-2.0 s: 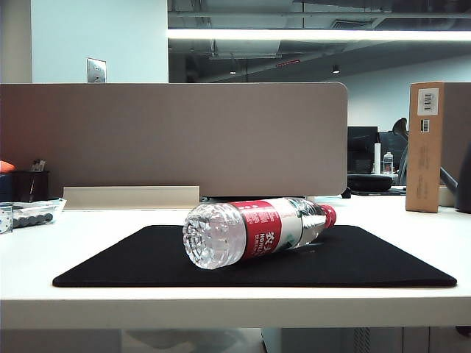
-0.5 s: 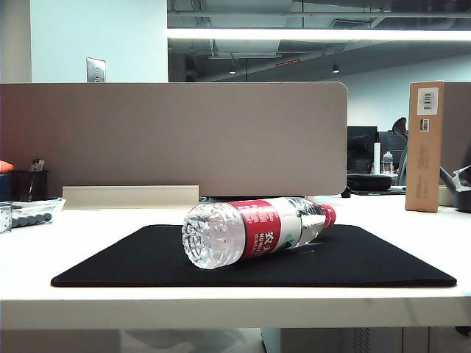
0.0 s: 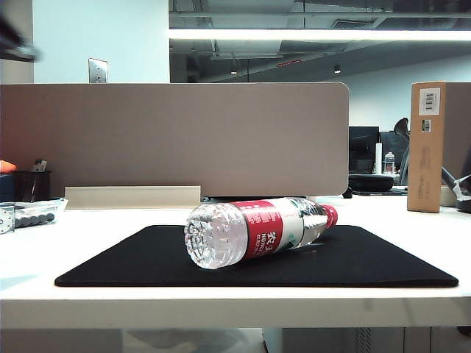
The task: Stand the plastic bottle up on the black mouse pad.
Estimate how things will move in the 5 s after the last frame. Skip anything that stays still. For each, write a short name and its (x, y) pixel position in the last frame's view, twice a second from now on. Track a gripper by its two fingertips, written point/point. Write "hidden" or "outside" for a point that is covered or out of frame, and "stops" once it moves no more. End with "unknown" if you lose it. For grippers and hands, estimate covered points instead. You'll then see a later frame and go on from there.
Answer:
clear plastic water bottle with red label and cap: (254, 230) (254, 230) (254, 230) (256, 227) (259, 224) (275, 169) (293, 109) (287, 36) hidden hidden (226, 57)
robot's left gripper: (32, 55)/(35, 52) (215, 126)/(218, 125) (257, 188)/(294, 194) (261, 223)/(294, 233) (273, 235)/(291, 241) (282, 166)/(304, 165) (298, 119)/(320, 114) (285, 39)/(306, 30) outside outside (221, 47)/(243, 35)
robot's right gripper: (458, 191)/(458, 191) (457, 187)/(457, 187) (459, 171)/(459, 171) (459, 169)/(459, 169) (459, 166)/(459, 166) (459, 160)/(459, 160) (459, 159)/(459, 159) (459, 159)/(459, 159) (459, 159)/(459, 159) (460, 153)/(460, 153) (460, 152)/(460, 152)

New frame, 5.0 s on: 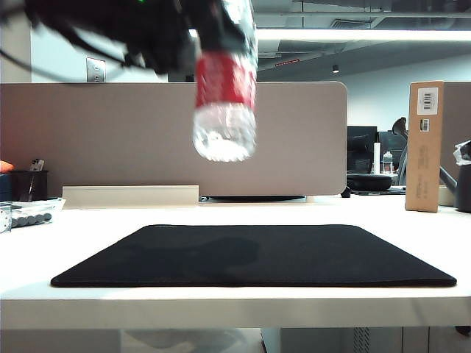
clear plastic water bottle with red label and cap: (226, 57) (235, 104) (244, 151) (247, 160) stops
robot's left gripper: (222, 49)/(244, 37) (240, 116)/(262, 108) (240, 149)/(263, 146) (244, 152)/(266, 149) (232, 154)/(280, 148) (230, 138)/(282, 129) (209, 44)/(263, 31) outside outside outside outside
robot's right gripper: (460, 152)/(460, 152) (460, 153)/(460, 153) (459, 158)/(459, 158) (458, 170)/(458, 170) (458, 170)/(458, 170) (458, 170)/(458, 170) (458, 169)/(458, 169) (460, 148)/(460, 148) (464, 116)/(464, 116) outside outside

